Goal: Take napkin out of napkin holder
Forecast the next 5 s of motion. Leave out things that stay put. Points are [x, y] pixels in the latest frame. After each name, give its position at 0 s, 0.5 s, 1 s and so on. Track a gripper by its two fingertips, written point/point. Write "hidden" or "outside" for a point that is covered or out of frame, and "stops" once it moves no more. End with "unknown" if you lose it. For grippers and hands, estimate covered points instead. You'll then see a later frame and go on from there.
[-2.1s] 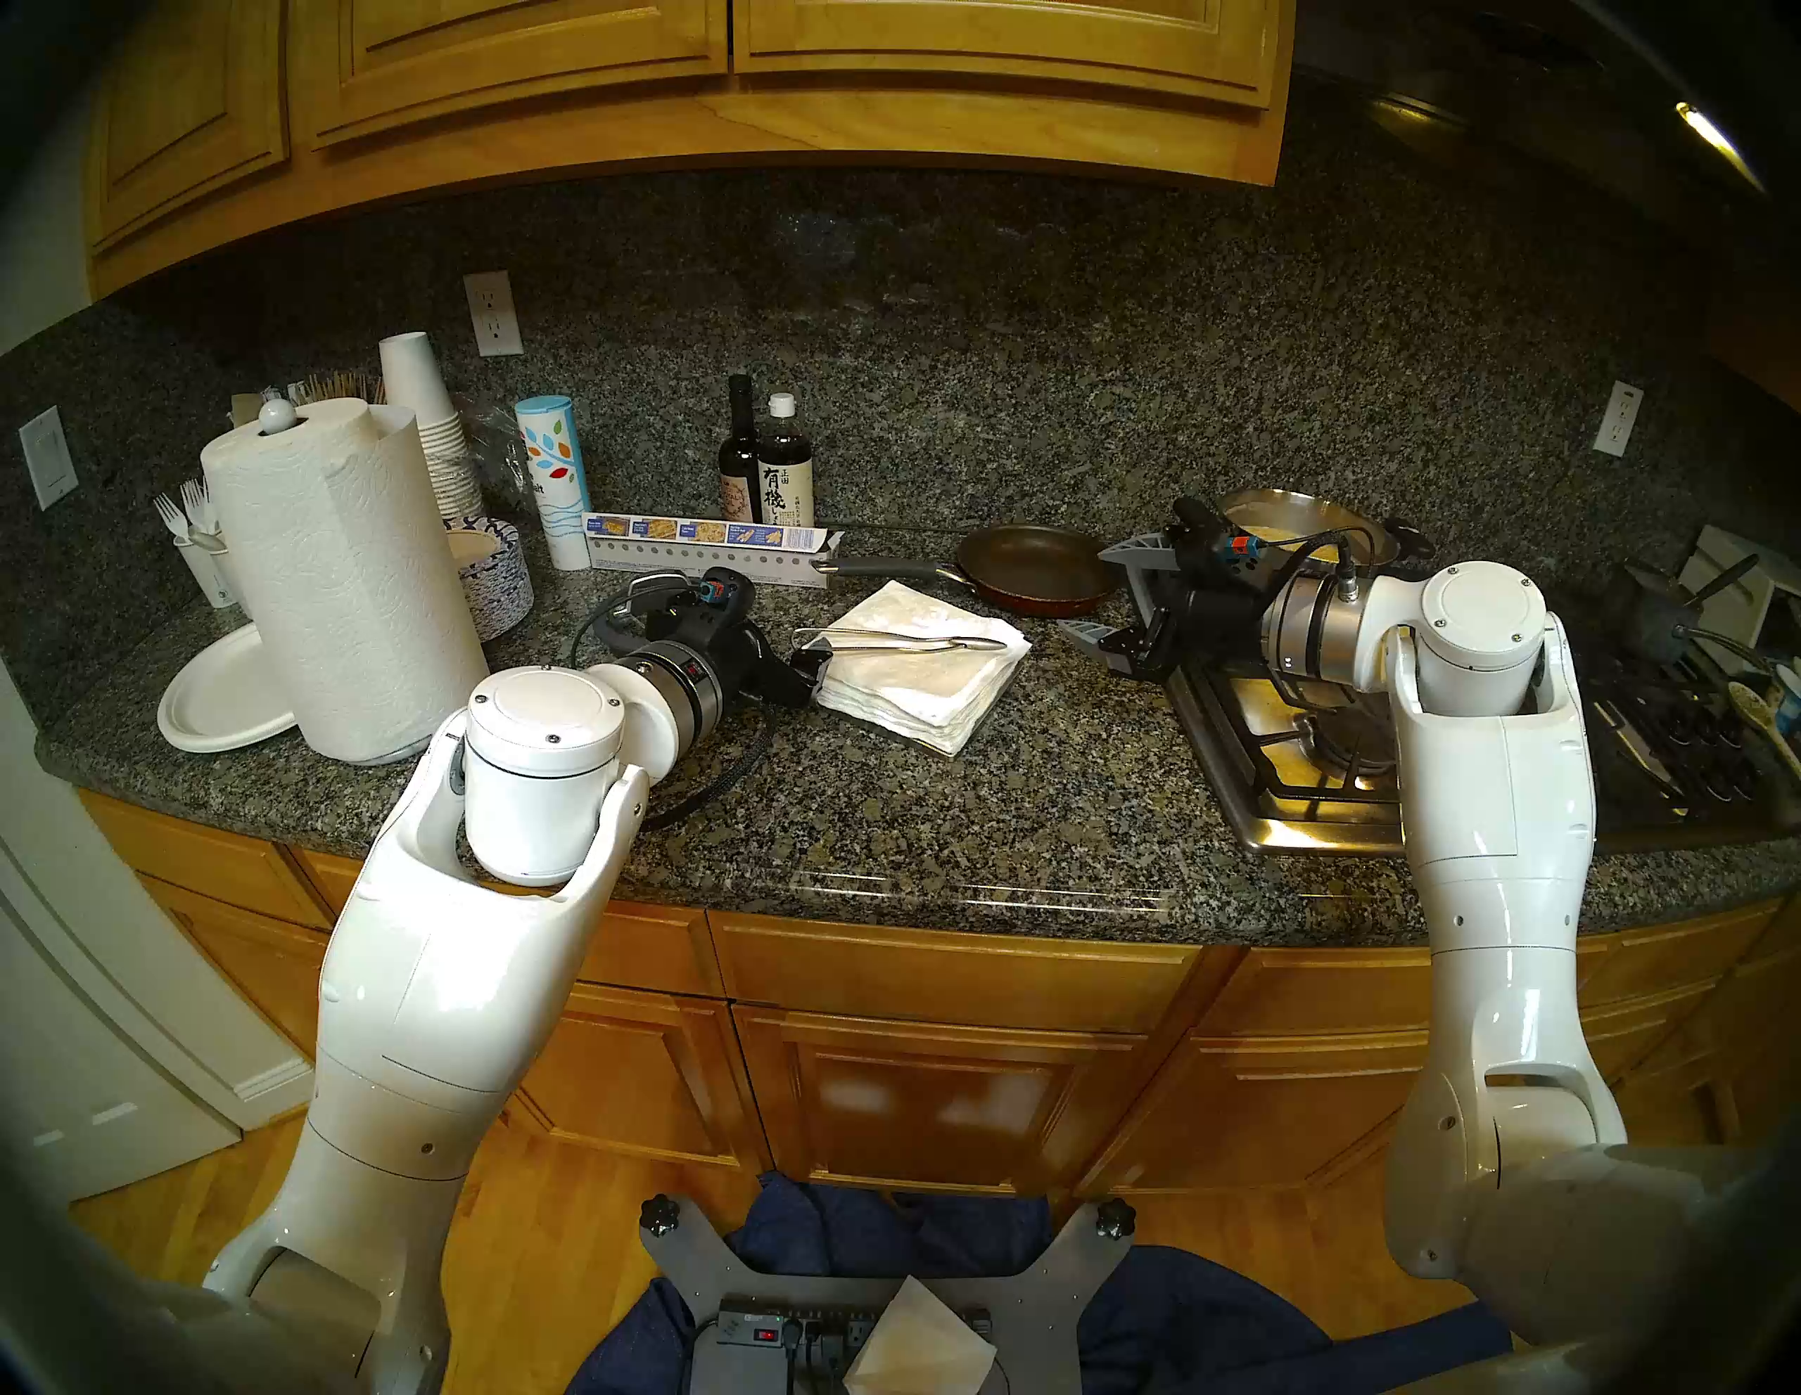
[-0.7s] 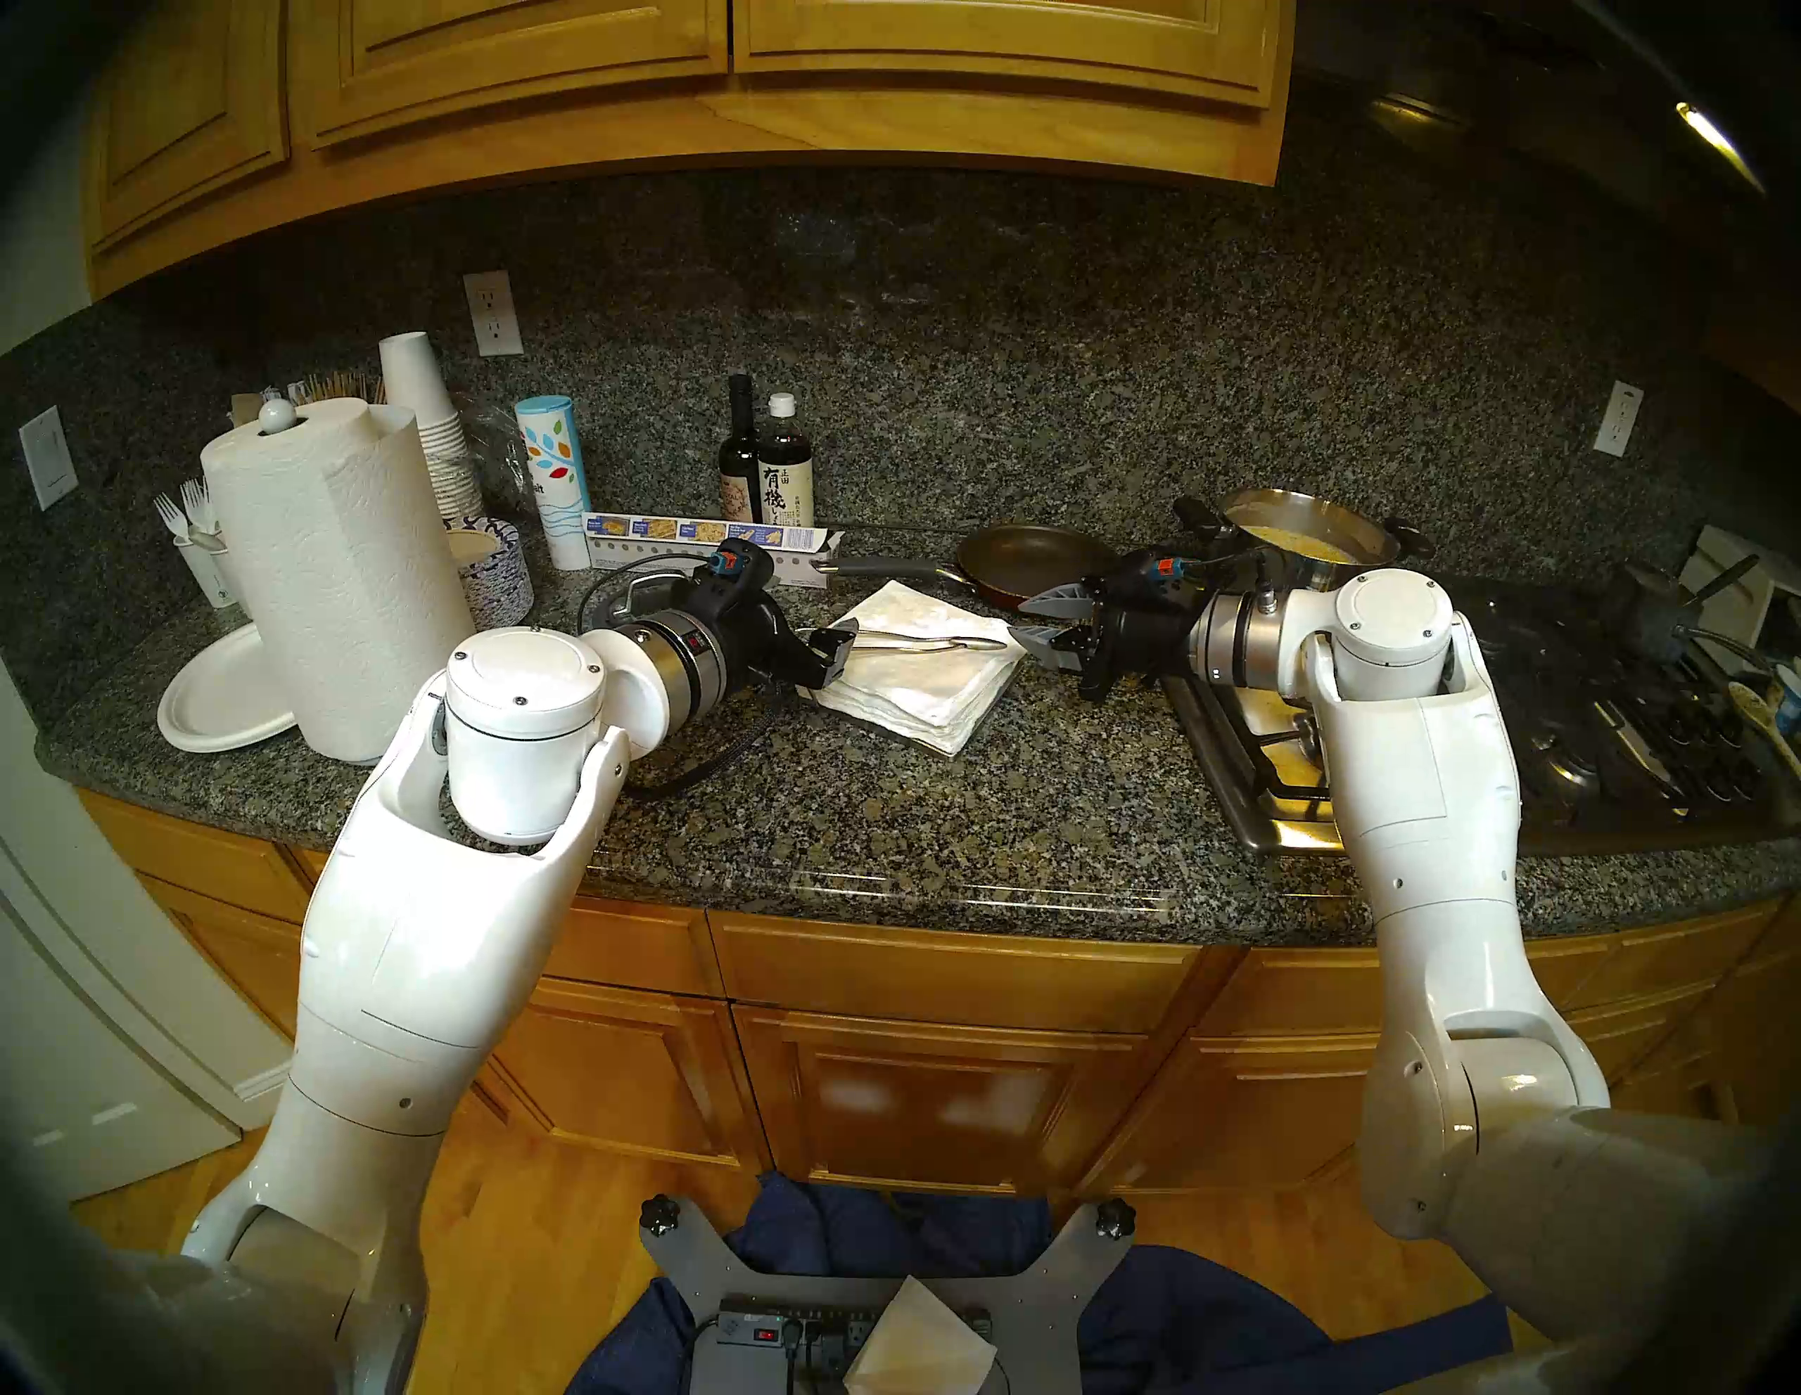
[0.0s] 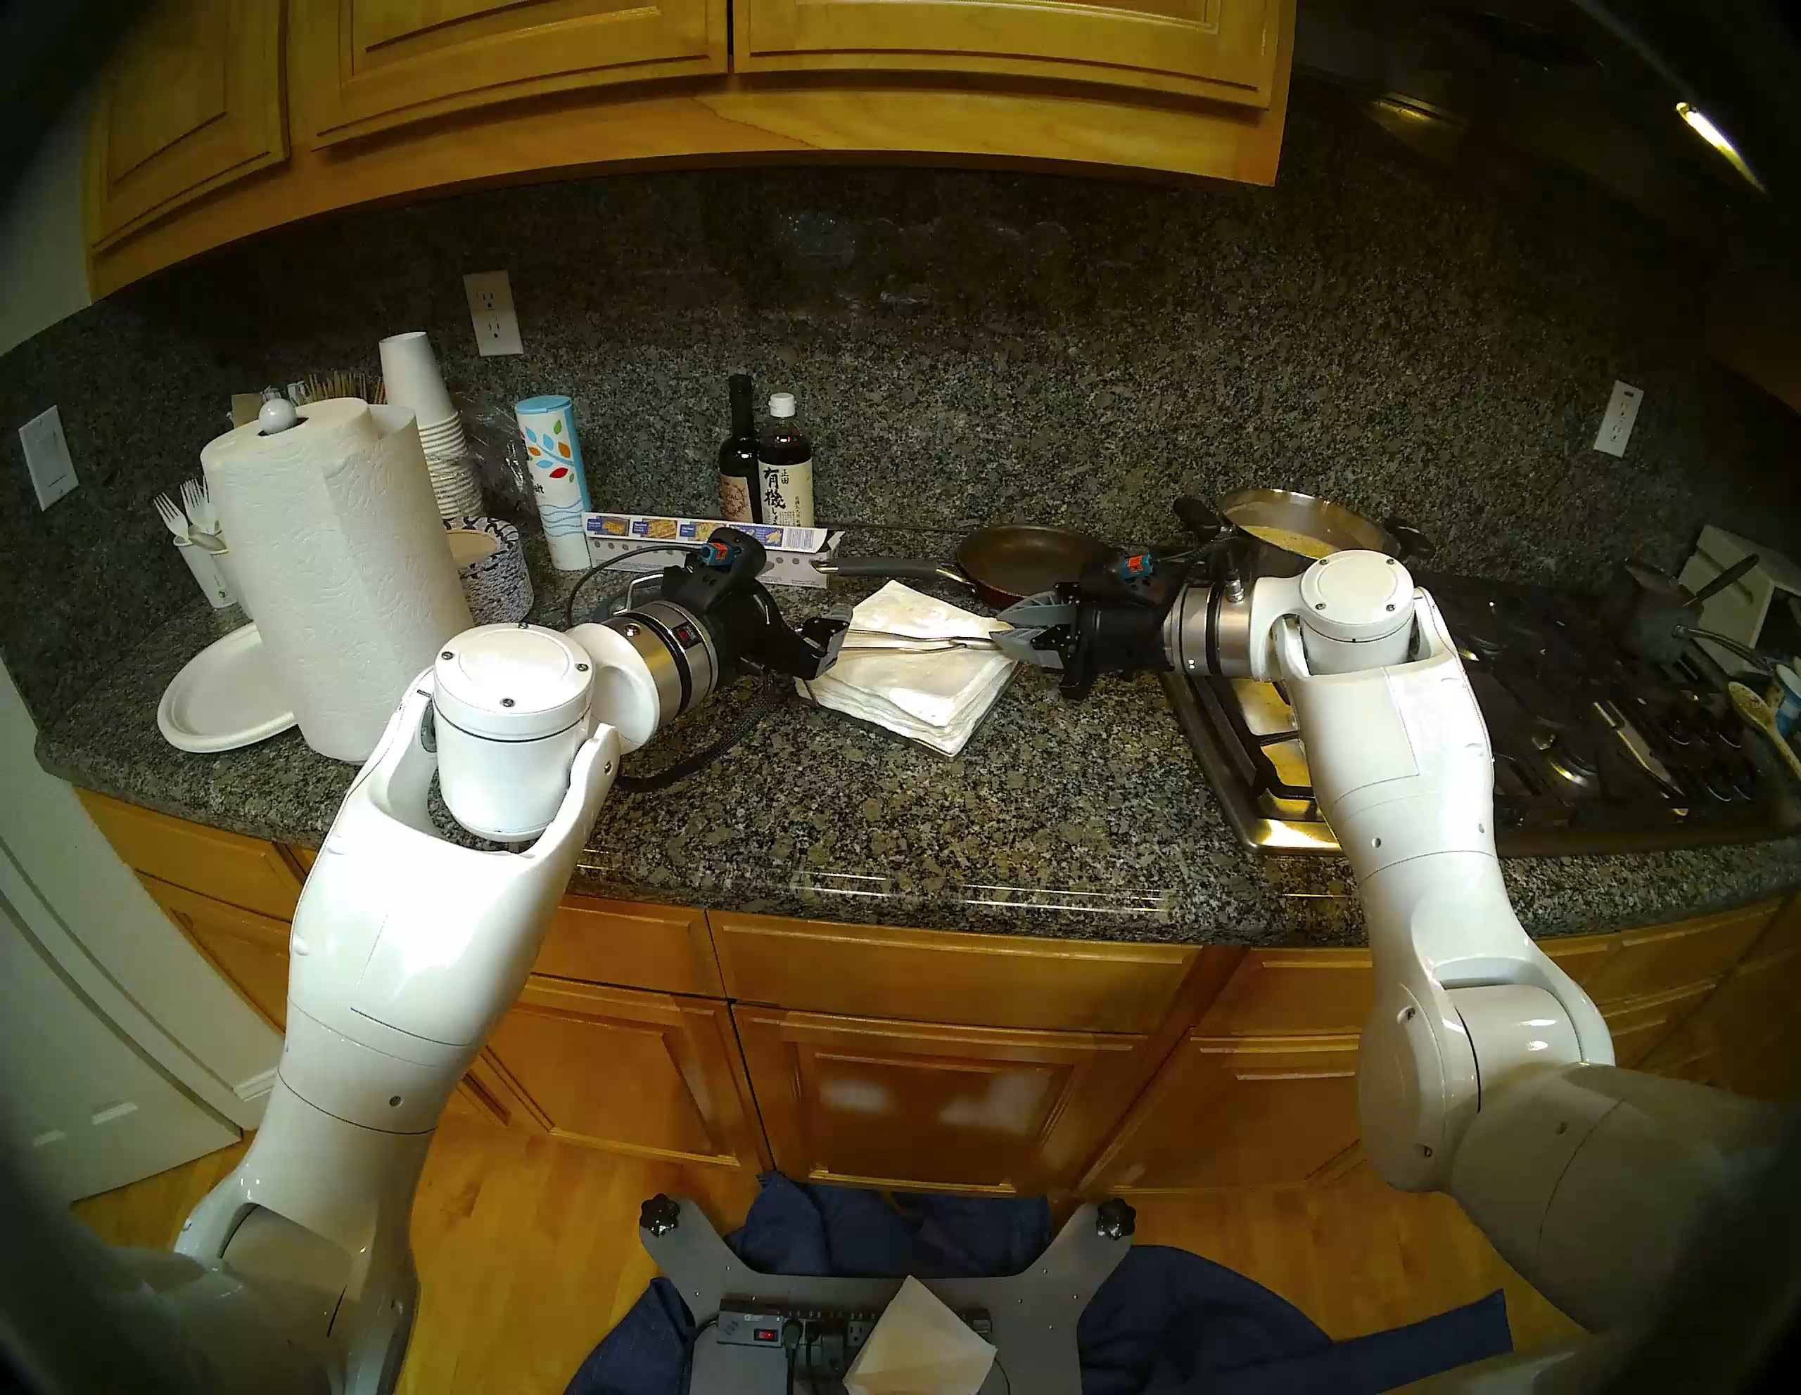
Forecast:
metal wire arm of napkin holder: [906, 641] [906, 641] [906, 641] [906, 641] [901, 634] [895, 625] [888, 616] [882, 608] [875, 599] [852, 591] [829, 584]
robot's left gripper: [746, 566]/[823, 611] [743, 564]/[821, 609] [742, 565]/[820, 610] [740, 568]/[818, 613] [740, 571]/[819, 616] [777, 573]/[854, 621] [831, 582]/[903, 637] [818, 576]/[886, 629] [811, 538]/[882, 591] [793, 510]/[867, 562] [753, 506]/[830, 557]
robot's right gripper: [1033, 618]/[1024, 642] [1025, 626]/[1016, 649] [1019, 636]/[1010, 658] [1018, 639]/[1010, 661] [1019, 635]/[1013, 651] [1014, 614]/[1011, 622] [999, 587]/[996, 595] [984, 570]/[981, 578] [972, 559]/[969, 568] [991, 536]/[982, 562] [1023, 542]/[1011, 574]

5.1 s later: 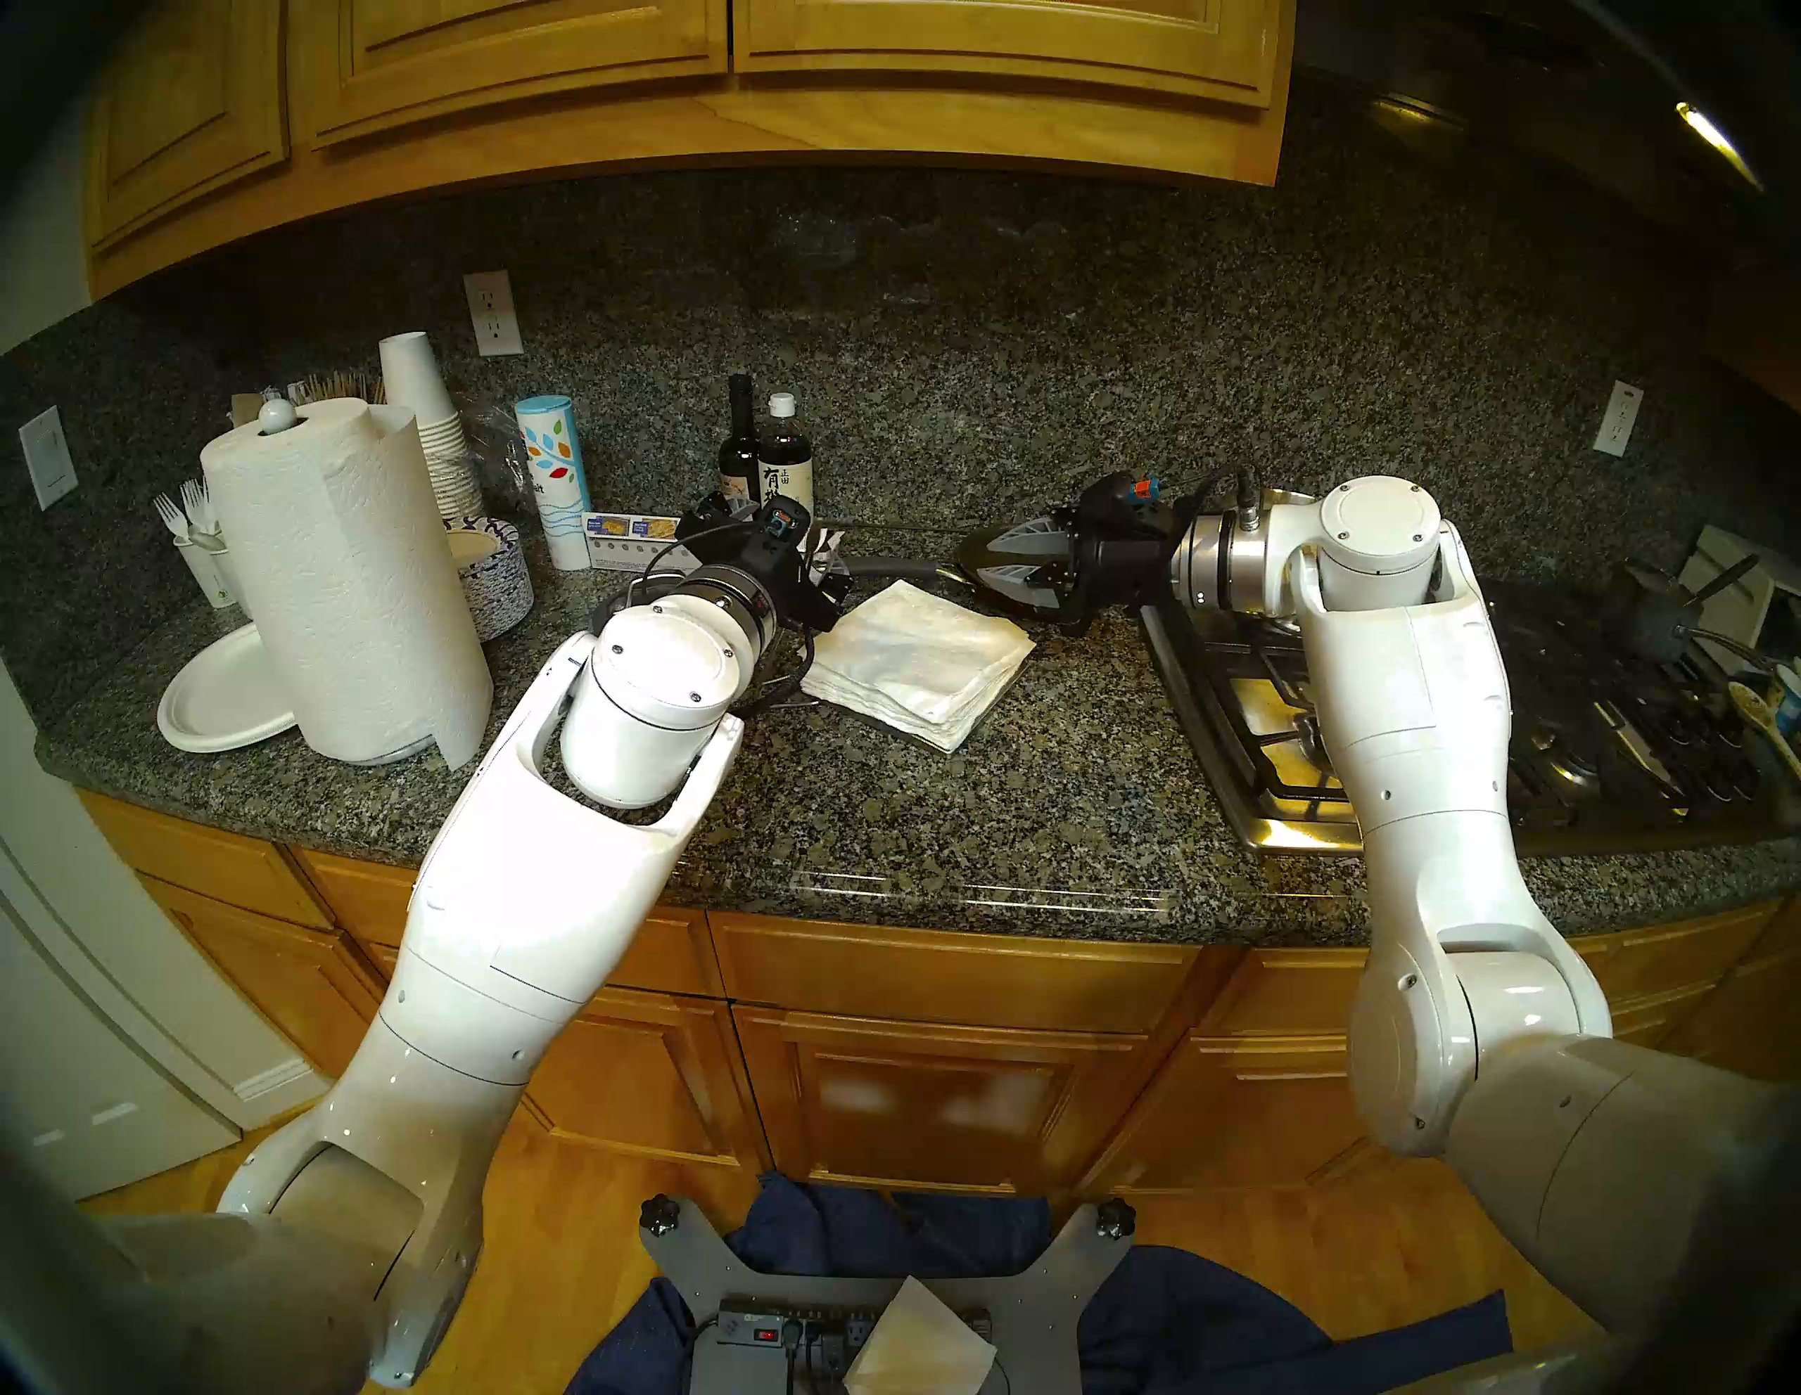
robot's left gripper: [745, 508]/[823, 559] [779, 511]/[862, 559] [730, 508]/[815, 548] [696, 502]/[780, 535] [675, 490]/[759, 518] [664, 491]/[748, 518] stops
robot's right gripper: [1028, 546]/[1016, 578] [1043, 563]/[1032, 594] [1065, 595]/[1054, 622] [1065, 616]/[1055, 639] [1051, 623]/[1042, 645] [1044, 619]/[1034, 640] [1047, 621]/[1038, 642] [1049, 629]/[1040, 649] [1046, 629]/[1038, 648] [1039, 629]/[1036, 635] [1056, 591]/[1055, 593]

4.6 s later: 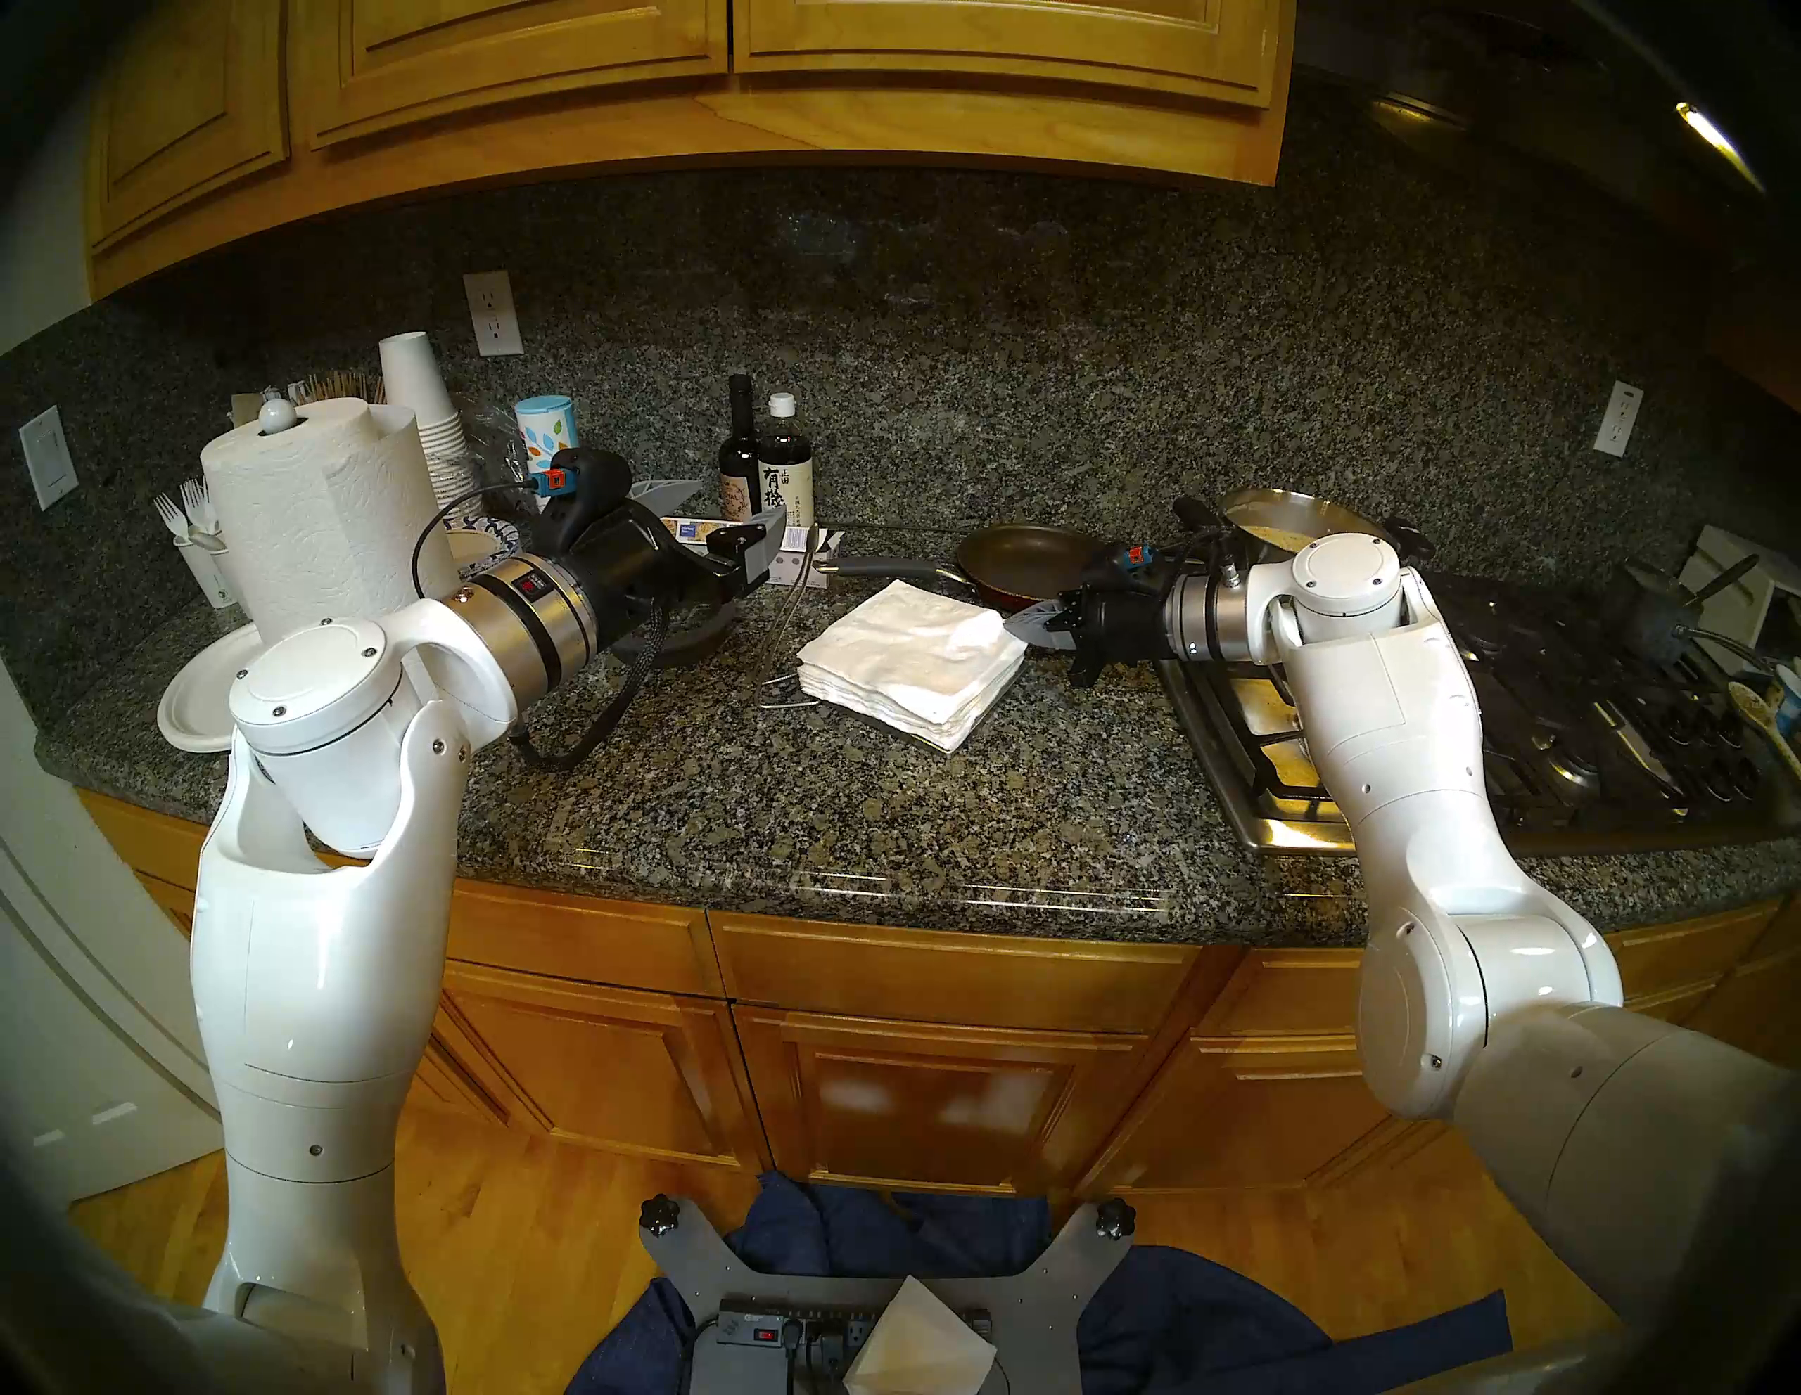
white paper napkin: [917, 647] [937, 636] [1002, 638] [1053, 660] [1104, 682] [1145, 696] [1162, 698] stops
robot's left gripper: [658, 493]/[744, 521] [665, 499]/[751, 526] [673, 499]/[758, 527] [681, 499]/[766, 527] [690, 501]/[774, 529] [708, 506]/[791, 535] [714, 503]/[797, 532] [702, 492]/[787, 521] [653, 484]/[739, 512] [679, 519]/[763, 547] [691, 535]/[774, 562]
robot's right gripper: [1040, 624]/[1038, 630] [1061, 588]/[1061, 590] [1115, 590]/[1115, 591] [1170, 604]/[1169, 605] [1223, 643]/[1222, 644] [1276, 652]/[1275, 654] [1292, 653]/[1291, 654] [1298, 605]/[1283, 632] [1200, 562]/[1187, 588] [1095, 580]/[1086, 600] [1046, 577]/[1038, 598]

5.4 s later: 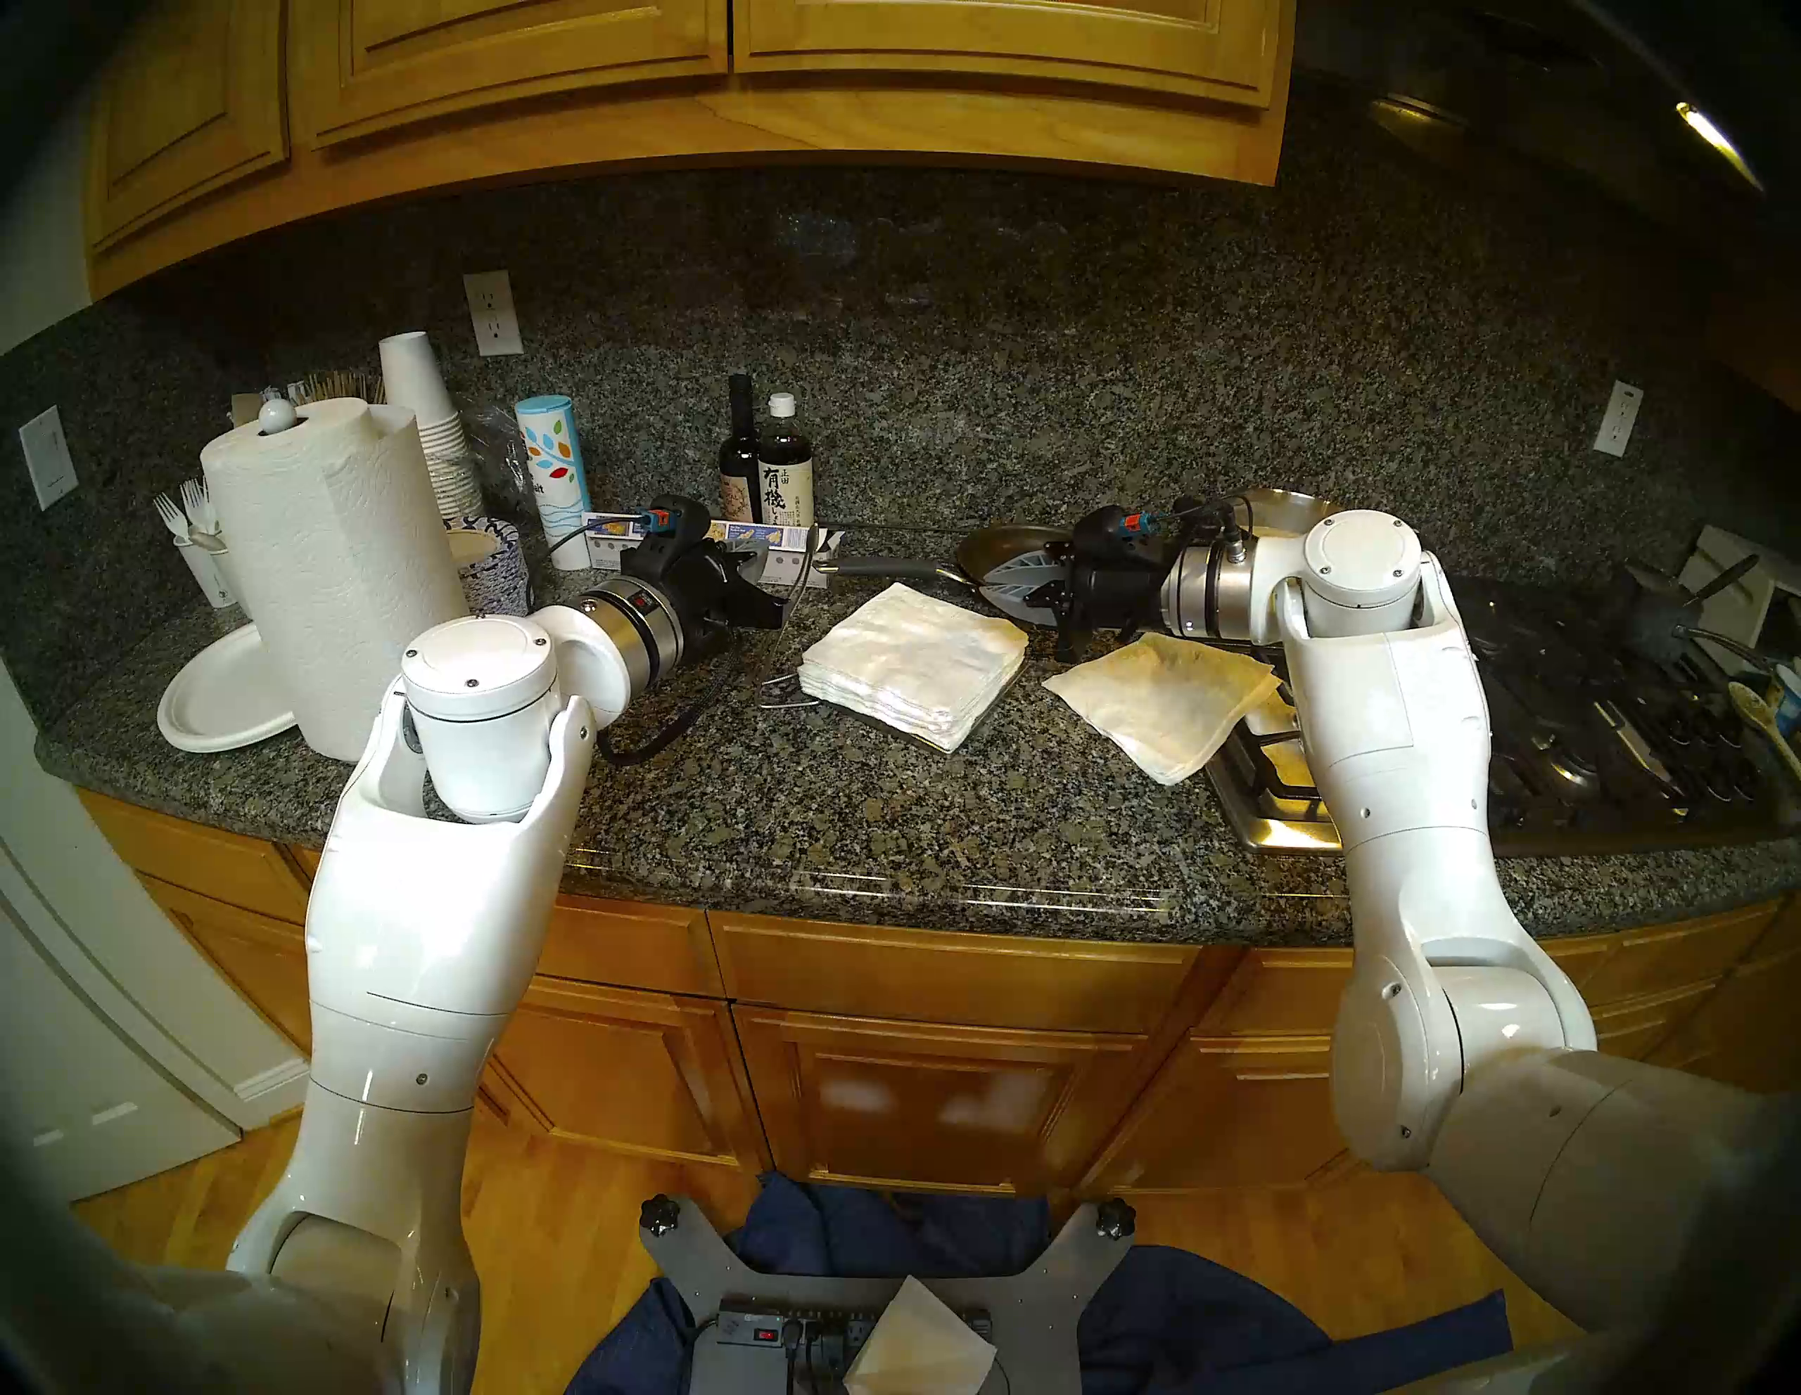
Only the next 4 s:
metal wire arm of napkin holder: [799, 585] [805, 585] [822, 585] [851, 596] [879, 611] [886, 618] [898, 631] stops
robot's left gripper: [738, 548]/[742, 550] [766, 554]/[769, 555] [795, 563]/[798, 565] [808, 565]/[811, 566] [814, 563]/[817, 565] [793, 515]/[797, 516] [777, 509]/[780, 510] [774, 514]/[778, 515] [750, 512]/[801, 529]
robot's right gripper: [1023, 577]/[1016, 598] [994, 581]/[987, 601] [989, 581]/[983, 600] [979, 588]/[973, 605] [975, 588]/[970, 602] [992, 592]/[987, 606] [1051, 583]/[1045, 597] [1083, 570]/[1076, 585] [1092, 559]/[1084, 576]

